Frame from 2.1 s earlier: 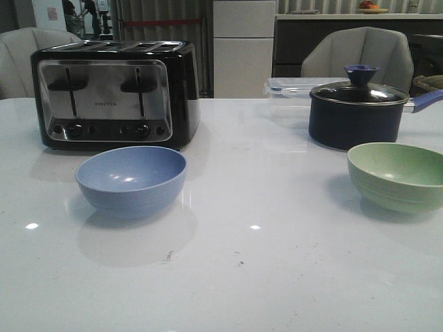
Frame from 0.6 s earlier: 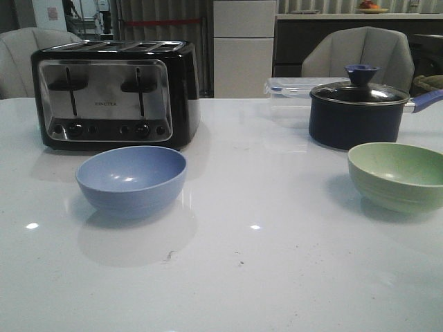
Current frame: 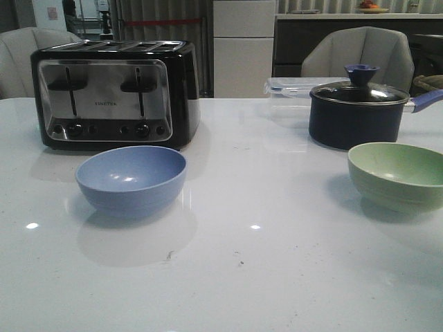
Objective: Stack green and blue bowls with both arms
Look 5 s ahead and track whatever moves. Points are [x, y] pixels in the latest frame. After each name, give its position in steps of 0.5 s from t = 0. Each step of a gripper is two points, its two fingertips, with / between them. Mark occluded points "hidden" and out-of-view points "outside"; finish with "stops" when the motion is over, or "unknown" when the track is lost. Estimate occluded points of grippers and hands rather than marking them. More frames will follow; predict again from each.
green bowl: [401, 178] [401, 178] [398, 176] [395, 174] [393, 172] [318, 141] [245, 176] [248, 209] [249, 216] stops
robot's left gripper: outside outside outside outside outside outside outside outside outside outside [50, 157]/[89, 163]
robot's right gripper: outside outside outside [434, 172]/outside [436, 180]/outside [367, 125]/[381, 124] [278, 167]/[291, 165] [271, 204]/[294, 199] [275, 122]/[307, 118] [401, 76]/[442, 71] outside

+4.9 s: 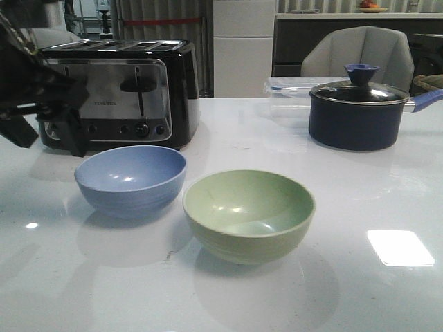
blue bowl: [131, 182] [131, 182] [130, 183] [140, 76] [219, 127] [247, 193] stops
robot's left gripper: [37, 149]/[76, 156] [81, 178]/[107, 181] [92, 172]/[101, 173] [96, 66]/[105, 65] [171, 113]/[180, 113] [193, 173]/[211, 176] [140, 79]/[168, 85] outside outside outside outside

